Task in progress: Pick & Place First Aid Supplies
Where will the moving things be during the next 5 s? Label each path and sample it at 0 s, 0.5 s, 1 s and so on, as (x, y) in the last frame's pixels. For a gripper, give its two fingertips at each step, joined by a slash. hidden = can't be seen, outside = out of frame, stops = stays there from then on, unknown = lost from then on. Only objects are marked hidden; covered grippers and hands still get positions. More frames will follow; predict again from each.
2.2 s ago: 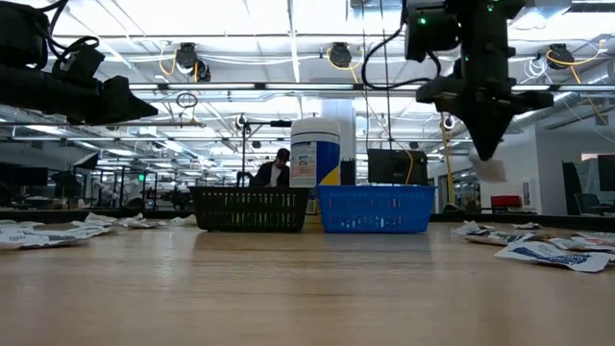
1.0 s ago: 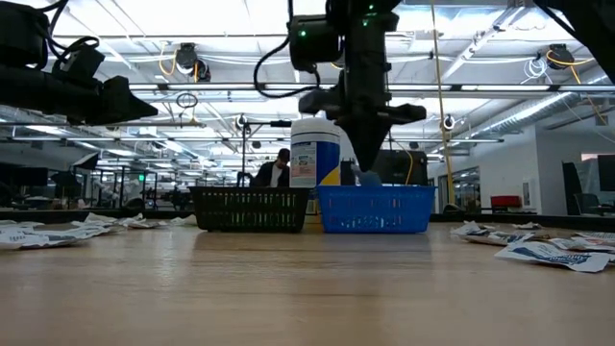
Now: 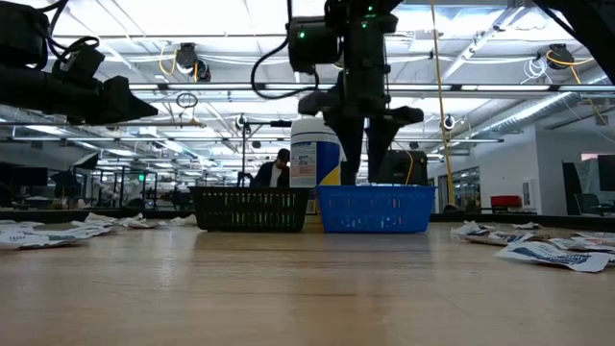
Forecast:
small white packet: (470, 229) (470, 229) (470, 229) (473, 229) (477, 229) (478, 220) (472, 195) (454, 154) (397, 149) (371, 158) (375, 194)
robot's right gripper: (363, 174)/(379, 173) (402, 162)/(415, 162) (458, 160)/(476, 159) (473, 205)/(494, 203) (475, 230)/(493, 229) (481, 231)/(482, 231) (479, 190)/(479, 190) (461, 152)/(461, 152) (402, 146)/(402, 146) (379, 159)/(379, 159) (385, 196)/(386, 196)

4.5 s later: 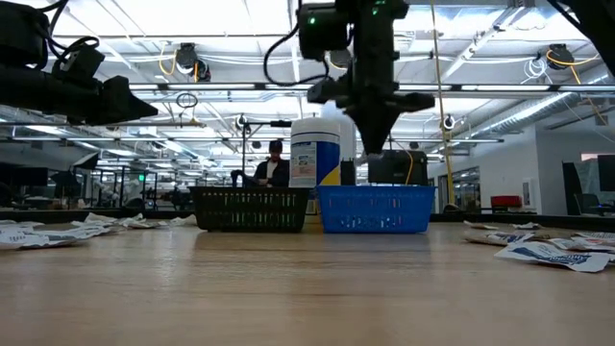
small white packet: (371, 158) (375, 194) hidden hidden hidden hidden hidden hidden hidden hidden hidden
white packet with blue print: (500, 237) (500, 237) (500, 237) (500, 237) (500, 237) (500, 237) (499, 237) (498, 237) (496, 228) (476, 190) (455, 152)
robot's right gripper: (379, 159)/(379, 159) (385, 196)/(386, 196) (373, 187)/(391, 185) (366, 161)/(388, 162) (396, 146)/(418, 149) (469, 144)/(490, 146) (485, 185)/(505, 185) (495, 244)/(515, 242) (501, 244)/(502, 244) (477, 194)/(477, 194) (460, 157)/(460, 157)

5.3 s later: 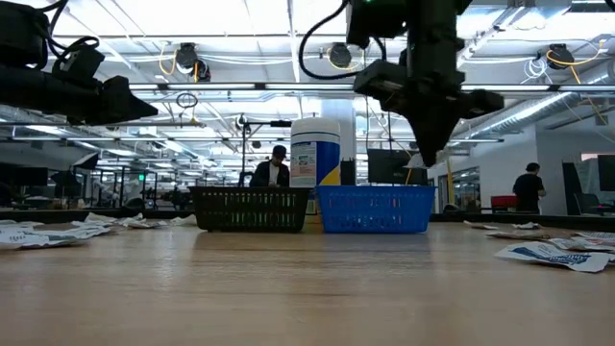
white packet with blue print: (426, 160) (411, 168) (388, 200) (382, 202) stops
robot's right gripper: (434, 163)/(434, 163) (413, 170)/(413, 170) (391, 204)/(392, 204) (381, 206)/(394, 207) (377, 174)/(396, 178) (389, 161)/(405, 165) (492, 147)/(507, 153) outside outside outside outside

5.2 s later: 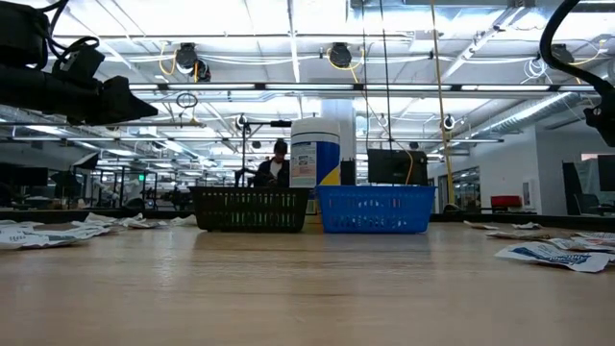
white packet with orange print: hidden hidden hidden (556, 111) (463, 142) (394, 168) (364, 187) (348, 201) stops
robot's right gripper: outside outside outside (546, 115)/(546, 115) (455, 157)/(455, 157) (387, 166)/(387, 166) (369, 197)/(370, 197) (347, 197)/(361, 197) (355, 166)/(367, 168) (385, 148)/(386, 152) (559, 139)/(534, 147)

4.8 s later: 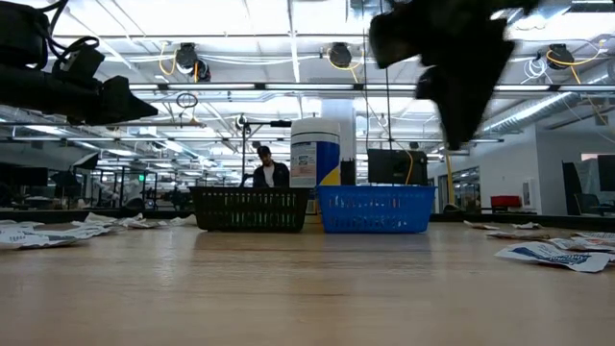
white first aid packet: hidden hidden hidden hidden hidden hidden (579, 126) (470, 150) (409, 161) (389, 183) (377, 203)
robot's right gripper: (469, 142)/(459, 149) outside outside outside outside outside outside (457, 151)/(457, 151) (412, 162)/(412, 162) (374, 193)/(374, 193) (368, 194)/(373, 197)

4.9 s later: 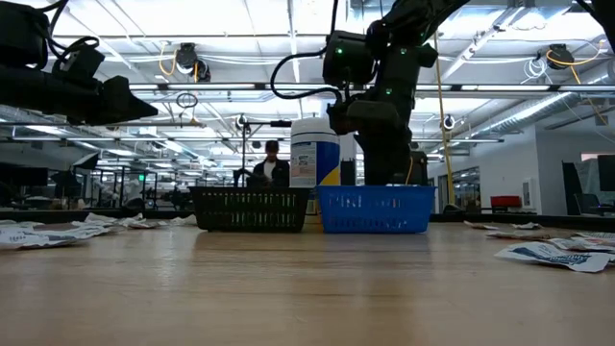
flat white packet: hidden hidden hidden hidden hidden hidden hidden (607, 195) (592, 158) (519, 147) (433, 166)
robot's right gripper: (369, 195)/(372, 197) (362, 171)/(379, 177) (393, 163)/(416, 167) (493, 164)/(527, 169) outside outside outside outside (605, 130)/(605, 130) (484, 152)/(484, 152) (434, 167)/(434, 167)

